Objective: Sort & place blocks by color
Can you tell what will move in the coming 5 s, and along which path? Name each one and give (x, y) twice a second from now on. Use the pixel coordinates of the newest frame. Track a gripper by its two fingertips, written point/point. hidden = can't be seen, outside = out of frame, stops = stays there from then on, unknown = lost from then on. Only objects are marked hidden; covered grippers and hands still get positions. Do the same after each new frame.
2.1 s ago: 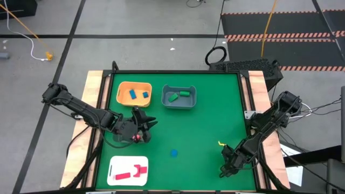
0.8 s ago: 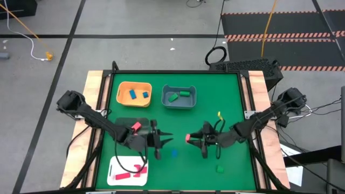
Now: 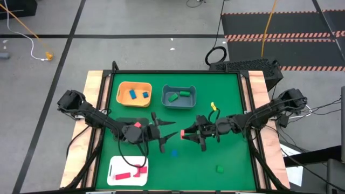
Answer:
red cube block: (182, 134) (182, 133) (182, 132) (181, 131) (181, 131) (181, 130) (181, 134) (174, 133) (153, 130) (143, 128) (144, 129)
robot's left gripper: (176, 123)/(178, 132) (176, 124)/(178, 133) (178, 131)/(178, 141) (179, 129)/(180, 138) (181, 126)/(182, 135) (182, 125)/(183, 132) (182, 130)/(183, 136) (178, 130)/(179, 136) (154, 127)/(155, 133) (136, 130)/(140, 134) (134, 129)/(139, 134)
robot's right gripper: (182, 136)/(182, 132) (182, 134)/(181, 130) (181, 131)/(181, 128) (181, 131)/(181, 128) (181, 131)/(181, 128) (181, 131)/(181, 128) (184, 136)/(182, 132) (189, 131)/(186, 126) (190, 131)/(190, 125) (184, 139)/(185, 130) (180, 149)/(180, 140)

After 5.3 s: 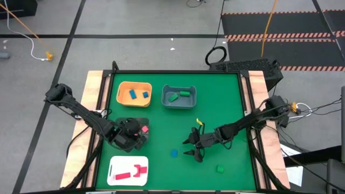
green cube block: (220, 169) (220, 169) (220, 169) (220, 169) (221, 169) (215, 163) (202, 143) (192, 118) (185, 95) (184, 101) (183, 103)
robot's left gripper: (139, 132)/(143, 136) (155, 133)/(158, 139) (155, 116)/(159, 123) (152, 107)/(156, 113) (151, 106)/(156, 112) (151, 106)/(156, 112) (152, 106)/(157, 112) (157, 105)/(162, 112) (158, 105)/(162, 111) (157, 100)/(162, 106) (164, 103)/(168, 109)
robot's right gripper: (183, 153)/(182, 144) (204, 159)/(208, 154) (215, 172)/(224, 172) (217, 169)/(226, 170) (216, 170)/(223, 170) (217, 168)/(221, 168) (201, 145)/(202, 143) (189, 117)/(190, 113) (183, 97)/(185, 93) (183, 93)/(186, 89) (186, 102)/(189, 95)

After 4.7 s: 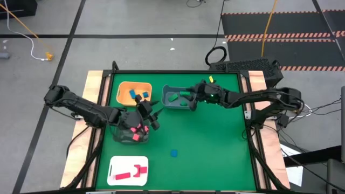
robot's left gripper: (159, 100)/(164, 107) (165, 109)/(170, 114) (174, 128)/(178, 133) (174, 141)/(179, 145) (176, 145)/(182, 149) (176, 146)/(179, 149) (176, 148)/(179, 152) (176, 151)/(179, 154) (174, 151)/(179, 153) stops
robot's right gripper: (182, 95)/(185, 89) (189, 109)/(192, 102) (196, 125)/(197, 117) (201, 136)/(202, 128) (204, 139)/(204, 133) (208, 141)/(205, 133) stops

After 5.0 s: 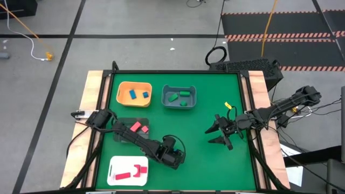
blue cube block: hidden hidden hidden (180, 135) (164, 116) (144, 100) (136, 95) (134, 96) (137, 101) stops
robot's left gripper: (172, 150)/(180, 153) (172, 150)/(177, 155) (174, 145)/(177, 149) (182, 135)/(184, 140) (168, 114)/(171, 119) (144, 98)/(148, 102) (134, 94)/(139, 96) (132, 92)/(138, 94) (136, 91)/(142, 96) (136, 95)/(141, 102) (135, 99)/(139, 106)

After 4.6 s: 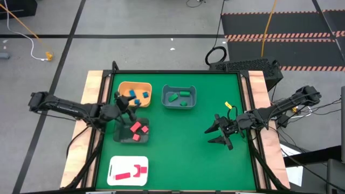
robot's right gripper: (208, 141)/(205, 133) (208, 141)/(205, 133) (208, 141)/(205, 133) (208, 141)/(205, 133) (208, 141)/(205, 133) (208, 141)/(205, 133) (208, 141)/(205, 133) (208, 141)/(205, 133) (208, 124)/(208, 114) (221, 123)/(220, 113) (221, 118)/(221, 108)

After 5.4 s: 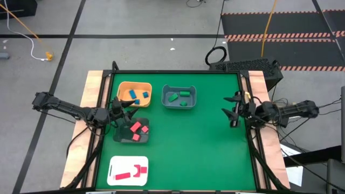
robot's right gripper: (221, 111)/(222, 101) (222, 98)/(226, 89) (225, 86)/(230, 81) (228, 82)/(234, 77) stops

